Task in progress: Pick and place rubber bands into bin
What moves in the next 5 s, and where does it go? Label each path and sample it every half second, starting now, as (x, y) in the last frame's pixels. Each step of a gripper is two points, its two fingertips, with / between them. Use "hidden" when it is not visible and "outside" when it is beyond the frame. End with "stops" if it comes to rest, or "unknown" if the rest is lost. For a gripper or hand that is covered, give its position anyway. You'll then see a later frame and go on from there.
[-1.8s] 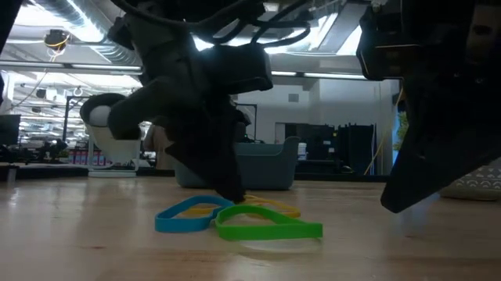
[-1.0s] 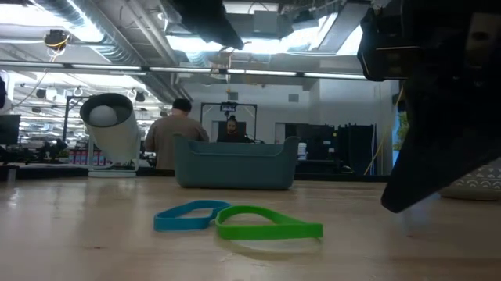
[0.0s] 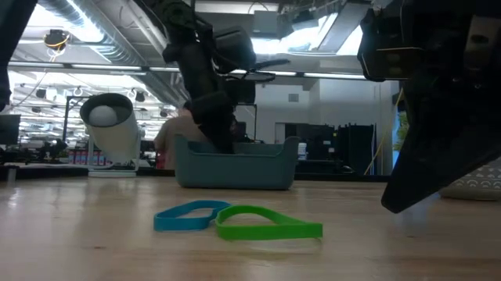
robot's left gripper: (232, 161)/(232, 161) (218, 116)/(217, 112) (151, 115)/(149, 112) (118, 120)/(118, 120) (115, 126)/(115, 126) (117, 124)/(117, 124) stops
robot's right gripper: (391, 214)/(392, 214) (391, 214)/(391, 214) (383, 209)/(383, 209) (400, 160)/(400, 160) outside outside outside outside outside outside outside

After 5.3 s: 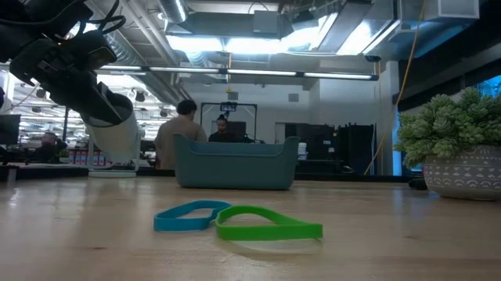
thin teal rubber band: hidden (438, 84) (282, 47) hidden hidden hidden hidden hidden hidden hidden hidden
robot's left gripper: (118, 122)/(118, 122) (118, 122)/(118, 122) (121, 119)/(121, 119) (121, 119)/(121, 119) (121, 119)/(121, 119) (121, 119)/(121, 119) (120, 125)/(120, 125) (140, 105)/(140, 104) (176, 125)/(175, 124) (203, 165)/(180, 164) (219, 203)/(200, 207)
robot's right gripper: outside (455, 18)/(455, 18) (283, 17)/(283, 17) (245, 97)/(245, 97) (252, 147)/(256, 147) (263, 125)/(273, 127) (285, 58)/(285, 59) (330, 110)/(331, 113) (336, 117)/(336, 118) stops

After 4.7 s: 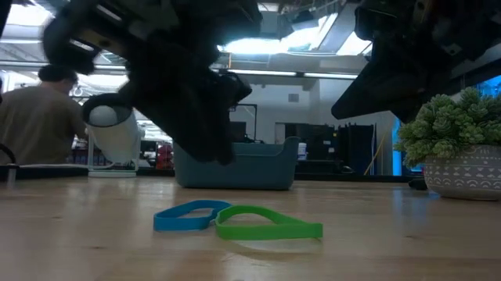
blue rubber band: (192, 215) (191, 217) (191, 160) (206, 83) (229, 93) hidden hidden hidden hidden hidden hidden
robot's left gripper: (225, 162)/(208, 161) (220, 214)/(203, 217) (213, 180)/(213, 180) (226, 50)/(226, 50) (237, 121)/(237, 121) (229, 167)/(228, 168) (215, 120)/(215, 119) (150, 112)/(150, 112) (121, 134)/(121, 134) stops
robot's right gripper: (335, 115)/(335, 117) (333, 114)/(334, 115) (334, 114)/(334, 115) (334, 114)/(334, 115) (333, 114)/(334, 115) (333, 113)/(333, 114) (333, 113)/(333, 114) (334, 123)/(334, 124) (323, 121)/(324, 121) outside outside

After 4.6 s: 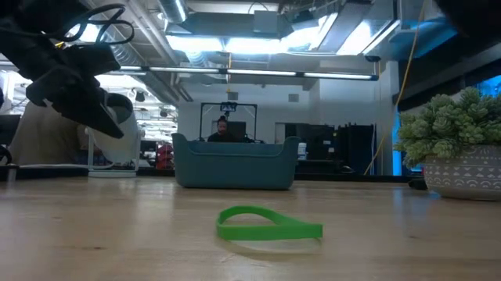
yellow rubber band: hidden hidden hidden hidden (429, 94) (286, 101) (243, 134) hidden hidden hidden hidden
robot's right gripper: outside outside outside outside (406, 26)/(406, 26) (270, 39)/(270, 39) (255, 114)/(255, 114) (244, 150)/(249, 151) (245, 109)/(255, 113) (314, 82)/(321, 88) outside

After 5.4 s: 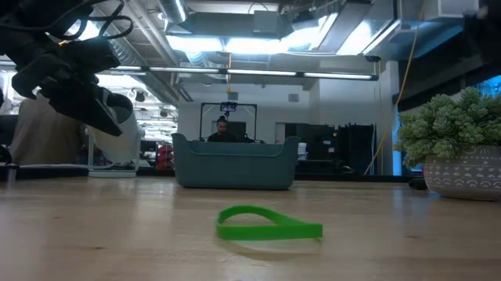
black elastic band: hidden hidden hidden hidden (427, 151) (357, 150) (288, 149) (247, 149) hidden hidden hidden
robot's right gripper: outside outside outside outside (442, 170)/(446, 170) (251, 102)/(251, 103) (247, 154)/(249, 154) (239, 147)/(252, 150) (273, 98)/(283, 103) (394, 24)/(394, 26) outside

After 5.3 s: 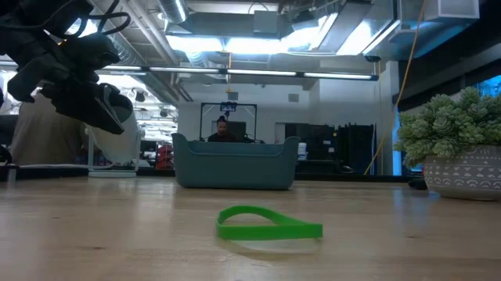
dark blue rubber band: hidden hidden hidden (438, 98) (308, 99) (250, 117) hidden hidden hidden hidden hidden
robot's left gripper: (121, 133)/(120, 133) (121, 133)/(120, 133) (119, 133)/(119, 133) (119, 133)/(119, 133) (120, 132)/(120, 132) (121, 132)/(121, 132) (120, 132)/(120, 132) (119, 132)/(119, 132) (113, 134)/(113, 134) (139, 120)/(139, 120) (224, 122)/(214, 120)
robot's right gripper: outside outside outside (409, 49)/(409, 49) (282, 82)/(282, 82) (259, 114)/(259, 115) (248, 123)/(257, 127) (278, 97)/(285, 104) (353, 148)/(353, 149) (417, 232)/(417, 232) (372, 203)/(372, 203)

